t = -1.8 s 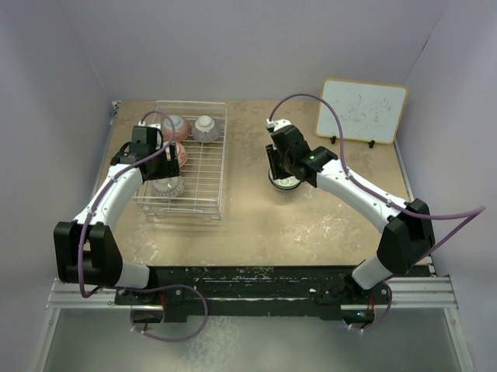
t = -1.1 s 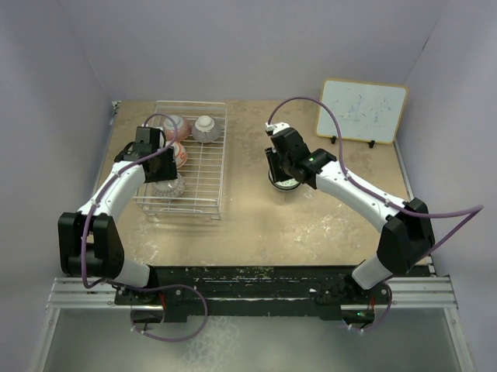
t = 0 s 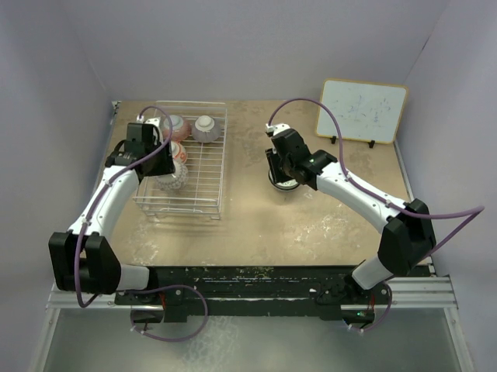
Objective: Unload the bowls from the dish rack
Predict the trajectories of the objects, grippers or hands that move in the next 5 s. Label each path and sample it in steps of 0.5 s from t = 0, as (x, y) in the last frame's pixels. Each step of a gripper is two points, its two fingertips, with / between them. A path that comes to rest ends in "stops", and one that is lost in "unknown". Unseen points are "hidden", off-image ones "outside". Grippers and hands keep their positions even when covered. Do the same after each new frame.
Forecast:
white bowl with brown lattice pattern: (172, 176) (183, 166) (194, 159) (202, 157) (204, 155) (208, 154) (210, 152) (245, 153) (281, 154) (303, 159) (291, 169)
robot's left gripper: (160, 169)/(174, 168) (173, 158)/(186, 157) (183, 155)/(192, 153) (187, 154)/(195, 151) (190, 153)/(197, 150) (193, 151)/(199, 149) (195, 150)/(201, 149) (194, 151)/(202, 149) (178, 153)/(196, 151) (167, 154)/(190, 154) (165, 155)/(190, 155)
robot's right gripper: (274, 175)/(281, 172) (235, 153)/(249, 150) (209, 151)/(219, 152) (207, 151)/(214, 153) (212, 152)/(219, 155) (212, 150)/(218, 152) (210, 152)/(211, 153) (211, 153)/(211, 153) (251, 135)/(251, 135) (291, 159)/(291, 159) (280, 172)/(280, 172)

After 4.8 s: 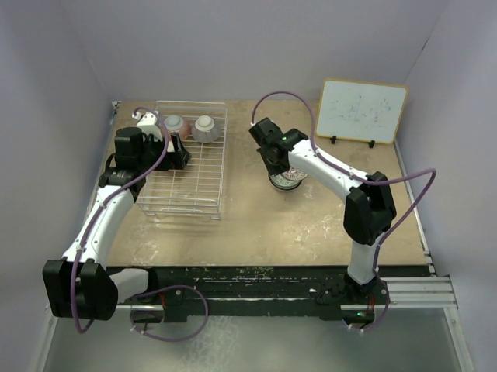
orange and white bowl: (172, 156) (172, 156) (172, 156) (172, 156) (172, 156) (172, 156) (172, 156) (172, 156) (172, 155) (173, 154) (182, 150)
robot's left gripper: (165, 155)/(190, 155) (165, 156)/(189, 156) (166, 156)/(190, 157) (166, 156)/(190, 157) (163, 157)/(188, 157) (158, 143)/(184, 141) (159, 146)/(183, 144) (158, 150)/(181, 148) (162, 147)/(175, 146) (162, 147)/(175, 146) (164, 142)/(178, 141)
robot's right gripper: (281, 171)/(281, 171) (279, 173)/(279, 173) (273, 174)/(273, 174) (270, 175)/(277, 172) (270, 162)/(277, 160) (261, 167)/(283, 160) (265, 165)/(289, 158) (266, 167)/(289, 160) stops

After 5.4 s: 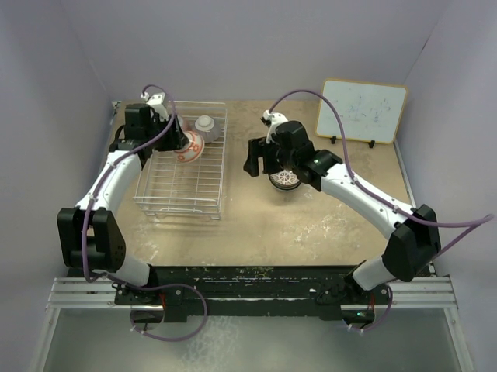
orange and white bowl: (189, 146) (208, 145) (211, 141) (213, 140) (215, 137) (236, 143) (291, 153) (297, 162) (293, 167) (289, 170) (287, 172)
robot's left gripper: (176, 141)/(188, 140) (194, 141)/(201, 139) (196, 135)/(201, 135) (198, 134)/(202, 135) (199, 136)/(203, 137) (191, 135)/(203, 136) (177, 144)/(196, 142) stops
robot's right gripper: (245, 167)/(265, 161) (213, 151)/(227, 148) (213, 145)/(222, 144) (214, 141)/(221, 141) (213, 140)/(213, 140) (230, 146)/(230, 146) (279, 148)/(279, 148) (284, 163)/(284, 163) (278, 170)/(278, 170) (275, 173)/(275, 173) (272, 172)/(282, 168)

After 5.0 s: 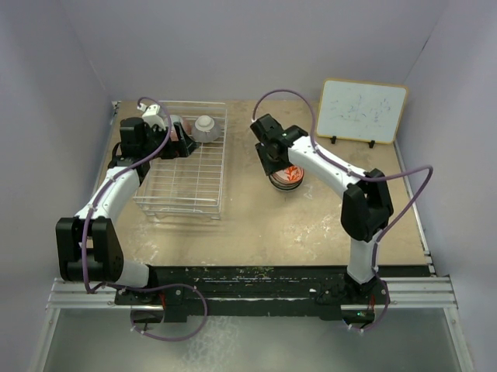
grey striped bowl: (206, 129) (206, 129) (206, 129) (206, 129) (206, 129) (204, 128) (200, 124) (203, 134) (210, 140) stops
robot's left gripper: (177, 145)/(198, 144) (177, 146)/(197, 144) (180, 126)/(203, 124) (192, 125)/(214, 127) (200, 119)/(212, 121) (199, 120)/(209, 121) (190, 107)/(202, 107) (192, 127)/(199, 124) (194, 132)/(199, 130) stops
robot's right gripper: (272, 172)/(282, 168) (272, 165)/(279, 163) (272, 163)/(291, 158) (276, 158)/(299, 151) (279, 160)/(301, 154) (280, 162)/(301, 156) (274, 163)/(294, 157) (236, 146)/(248, 140) (232, 144)/(235, 142) (222, 137)/(222, 137) (217, 137)/(216, 138)

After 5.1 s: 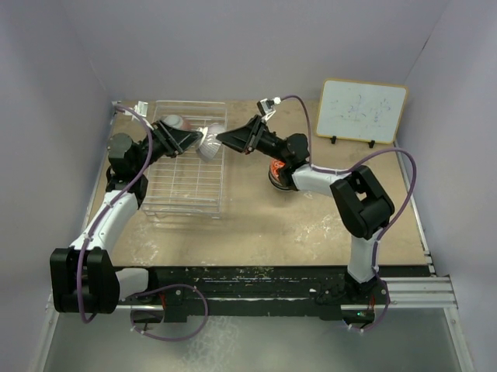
grey striped bowl: (210, 143) (210, 143) (243, 137) (288, 133) (300, 158) (291, 163) (288, 166) stops
robot's left gripper: (196, 134)/(201, 133) (195, 136)/(202, 134) (188, 148)/(198, 147) (186, 154)/(197, 153) (186, 157)/(198, 157) (186, 159)/(198, 158) (186, 159)/(198, 158) (186, 161)/(199, 160) (172, 136)/(193, 131) (164, 114)/(188, 113) (165, 117)/(187, 117)
robot's right gripper: (216, 137)/(216, 138) (216, 141)/(216, 141) (246, 136)/(246, 136) (277, 130)/(277, 130) (283, 160)/(283, 160) (277, 164)/(277, 164) (276, 169)/(276, 169) (273, 167)/(281, 164) (274, 153)/(286, 149) (268, 154)/(290, 148) (270, 154)/(292, 147)

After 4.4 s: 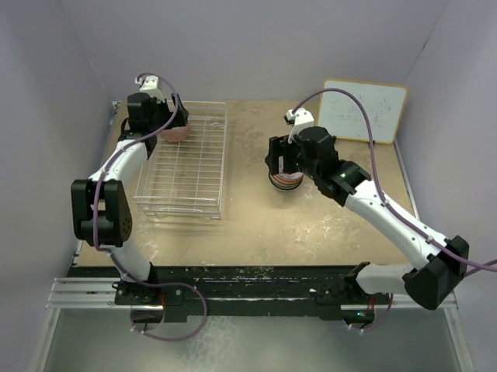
pink bowl: (175, 128) (175, 128) (175, 128) (175, 128) (175, 133) (179, 137) (185, 133) (187, 137) (191, 132) (193, 132) (209, 132)
robot's left gripper: (164, 115)/(187, 113) (165, 117)/(188, 117) (166, 118)/(184, 118) (166, 119)/(181, 119) (166, 120)/(178, 121) (170, 128)/(182, 128) (174, 122)/(185, 120) (173, 130)/(180, 124) (180, 124)/(184, 119) stops
robot's right gripper: (267, 158)/(289, 152) (270, 154)/(292, 147) (269, 155)/(291, 148) (271, 158)/(291, 151) (271, 159)/(291, 153) (260, 160)/(279, 153) (229, 153)/(245, 148) (203, 141)/(214, 141) (195, 137)/(202, 139) (192, 129)/(196, 131) (194, 132)/(194, 132)

